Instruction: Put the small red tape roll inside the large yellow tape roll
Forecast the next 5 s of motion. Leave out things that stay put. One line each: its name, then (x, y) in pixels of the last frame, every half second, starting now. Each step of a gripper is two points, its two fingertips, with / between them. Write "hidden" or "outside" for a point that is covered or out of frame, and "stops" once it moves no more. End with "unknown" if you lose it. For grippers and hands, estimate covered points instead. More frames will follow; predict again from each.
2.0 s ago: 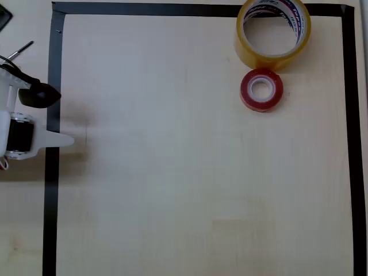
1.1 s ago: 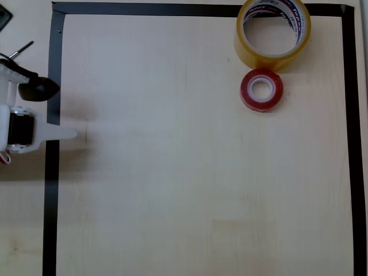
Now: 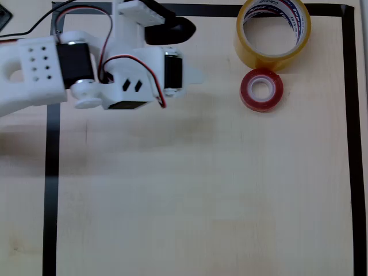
small red tape roll: (262, 90) (262, 90) (262, 90) (262, 90) (262, 90) (260, 94) (255, 101) (227, 113) (206, 125) (195, 126) (196, 127)
gripper: (201, 78)/(201, 78) (227, 78)/(227, 78) (241, 89)/(241, 89) (254, 79)/(254, 79) (257, 89)/(257, 89) (257, 100)/(257, 100) (244, 106)/(244, 106) (216, 124)/(216, 124) (200, 125)/(208, 139) (188, 110)/(222, 125) (164, 105)/(199, 122)

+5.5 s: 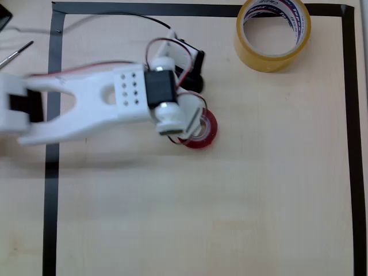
small red tape roll: (197, 128) (227, 90) (256, 51) (286, 13) (304, 28) stops
gripper: (167, 121)/(188, 133) (196, 87)/(203, 89) (251, 2)/(257, 0) (275, 7)/(283, 5) (270, 14)/(294, 7) (286, 6)/(286, 6) (298, 13)/(298, 13) (299, 15)/(299, 15) outside (282, 19)/(282, 19) (277, 1)/(277, 1)

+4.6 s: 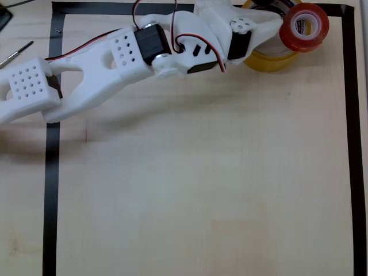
small red tape roll: (304, 28) (304, 28) (304, 28) (304, 28) (304, 28) (304, 28) (304, 28) (304, 28) (304, 28) (295, 29) (285, 30)
gripper: (282, 17)/(282, 17) (282, 0)/(282, 0) (297, 13)/(297, 13) (287, 21)/(287, 21) (277, 29)/(277, 29) (274, 16)/(274, 16) (288, 15)/(288, 15) (292, 14)/(292, 14) (288, 21)/(288, 21) (284, 29)/(284, 29) (254, 23)/(254, 23)

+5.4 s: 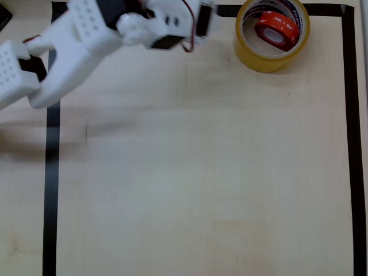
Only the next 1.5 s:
gripper: (212, 24)/(212, 24) (162, 78)/(162, 78) (120, 135)/(120, 135) (98, 127)/(98, 127)

